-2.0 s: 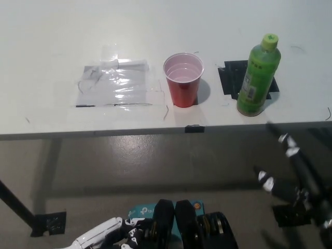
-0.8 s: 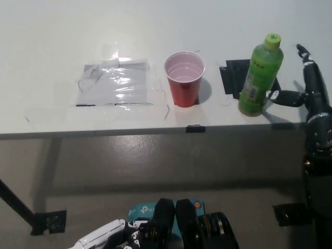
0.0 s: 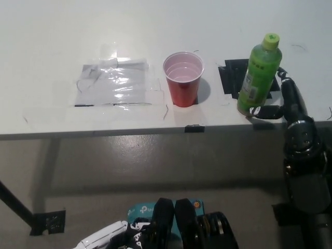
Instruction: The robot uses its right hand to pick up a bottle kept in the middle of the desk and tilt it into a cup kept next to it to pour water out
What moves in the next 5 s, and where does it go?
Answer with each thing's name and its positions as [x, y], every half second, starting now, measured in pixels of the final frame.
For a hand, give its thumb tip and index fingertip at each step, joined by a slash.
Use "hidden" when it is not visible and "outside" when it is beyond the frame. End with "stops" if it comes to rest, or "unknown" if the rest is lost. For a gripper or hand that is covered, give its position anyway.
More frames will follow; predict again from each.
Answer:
green plastic bottle: [259, 77] [252, 75] [254, 74] [246, 78] [248, 78] [239, 81] [233, 69] [252, 60] [244, 60] [245, 55] [241, 49]
right robot hand: [248, 111]/[276, 68] [231, 96]/[262, 55] [237, 87]/[265, 39] [232, 80]/[254, 54] [233, 82]/[253, 54] [227, 91]/[233, 56] [221, 81]/[221, 54] [244, 74]/[236, 50] [238, 74]/[226, 49] [239, 69]/[226, 44] [234, 64]/[221, 38]
left robot hand: [155, 225]/[146, 247] [156, 226]/[147, 247] [156, 228]/[148, 248] [157, 228]/[148, 248] [157, 228]/[148, 248] [157, 230]/[148, 248] stops

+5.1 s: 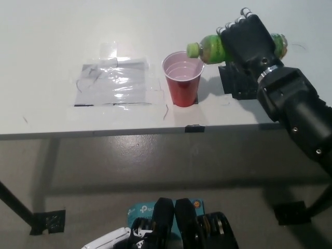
green plastic bottle: [239, 48] [245, 39] [243, 37] [239, 35] [242, 33] [233, 33] [233, 34] [223, 52] [230, 57] [246, 45] [260, 38]
right robot hand: [230, 63]/[218, 38] [240, 58]/[222, 31] [239, 56]/[217, 34] [235, 54]/[211, 35] [237, 53]/[213, 36] [228, 54]/[205, 37] [226, 53]/[208, 32] [213, 62]/[212, 34] [214, 63]/[230, 34] [230, 46]/[257, 27] [245, 34]/[279, 25]

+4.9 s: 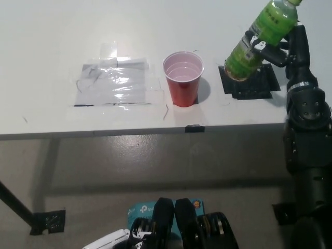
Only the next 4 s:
green plastic bottle: [262, 38] [253, 40] [251, 49] [248, 65] [245, 70] [243, 69] [248, 68] stops
right robot hand: [247, 33]/[282, 25] [237, 39]/[269, 23] [234, 53]/[259, 28] [233, 66]/[259, 46] [231, 82]/[255, 50] [233, 94]/[253, 47] [243, 101]/[263, 54] [252, 125]/[272, 78] [256, 150]/[272, 102]
left robot hand: [156, 234]/[147, 248] [156, 231]/[147, 248] [156, 228]/[147, 248] stops

